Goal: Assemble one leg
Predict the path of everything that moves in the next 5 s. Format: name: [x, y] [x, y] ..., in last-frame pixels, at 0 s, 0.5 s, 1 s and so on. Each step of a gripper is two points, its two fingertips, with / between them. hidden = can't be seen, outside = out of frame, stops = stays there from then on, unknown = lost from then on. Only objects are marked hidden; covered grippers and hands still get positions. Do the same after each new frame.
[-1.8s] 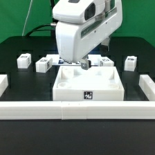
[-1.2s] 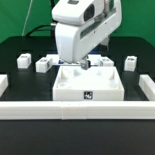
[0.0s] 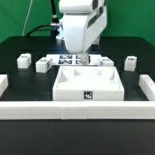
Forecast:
white square tabletop: [88, 84] [88, 84] [88, 84] [88, 84] [88, 84] [88, 85] [88, 86] [95, 87] [108, 90] [114, 92] [114, 92]
gripper: [87, 63]/[94, 52] [93, 66]/[95, 56] [95, 68]/[95, 58] [90, 73]/[89, 64] [87, 80]/[86, 70] [87, 77]/[87, 73] [87, 75]/[87, 74] [89, 76]/[89, 75] [103, 79]/[103, 78] [108, 81]/[107, 80] [108, 83]/[106, 79]

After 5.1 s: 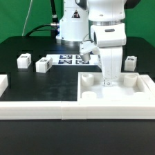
gripper: [108, 83]/[106, 79] [109, 86]/[105, 76] [108, 77]/[106, 68] [105, 68]/[105, 60] [101, 68]/[110, 60] [109, 62]/[130, 59] [112, 61]/[135, 60] [116, 56]/[137, 57] [113, 58]/[134, 59] [116, 56]/[138, 56] [118, 56]/[138, 58]

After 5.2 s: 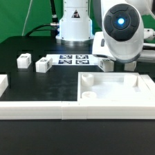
white table leg with tags: [131, 63] [129, 63] [128, 63] [128, 63] [129, 52] [131, 48] [128, 48] [131, 49] [135, 49] [139, 50] [143, 53]
gripper: [118, 58]/[139, 60] [119, 61]/[140, 62] [124, 61]/[135, 62] [125, 61]/[134, 62] [125, 49]/[135, 49] [127, 46]/[137, 46] [123, 45]/[133, 45] [122, 43]/[133, 42] [124, 43]/[135, 42] [132, 47]/[143, 45] [136, 50]/[148, 48]

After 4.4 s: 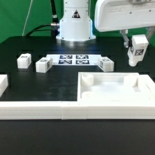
white table leg with tags: [138, 50] [142, 53] [146, 56] [148, 60] [144, 72] [144, 77] [145, 79] stops
gripper: [131, 46]/[143, 45] [133, 50]/[145, 48] [144, 53]/outside [143, 55]/outside [138, 66]/[151, 64] [136, 73]/[149, 71] [138, 75]/[150, 73] [132, 76]/outside [130, 76]/outside [133, 67]/outside [128, 69]/outside

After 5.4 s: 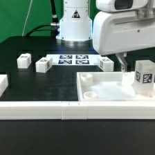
gripper: [130, 71]/outside [137, 69]/[150, 67] [137, 69]/[152, 68] [140, 68]/[153, 70] [140, 68]/[152, 71] [131, 68]/outside [134, 68]/outside [133, 71]/outside [141, 69]/[154, 67] [139, 68]/[153, 69] [140, 68]/[150, 71]

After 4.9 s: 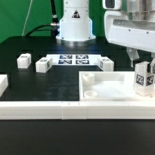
gripper: [139, 68]/[151, 71] [137, 67]/outside [131, 69]/outside [132, 72]/outside [131, 73]/[153, 67] [136, 71]/[149, 69] [137, 69]/[151, 70] [143, 68]/[154, 72] [143, 68]/[154, 73] [135, 66]/outside [133, 70]/outside

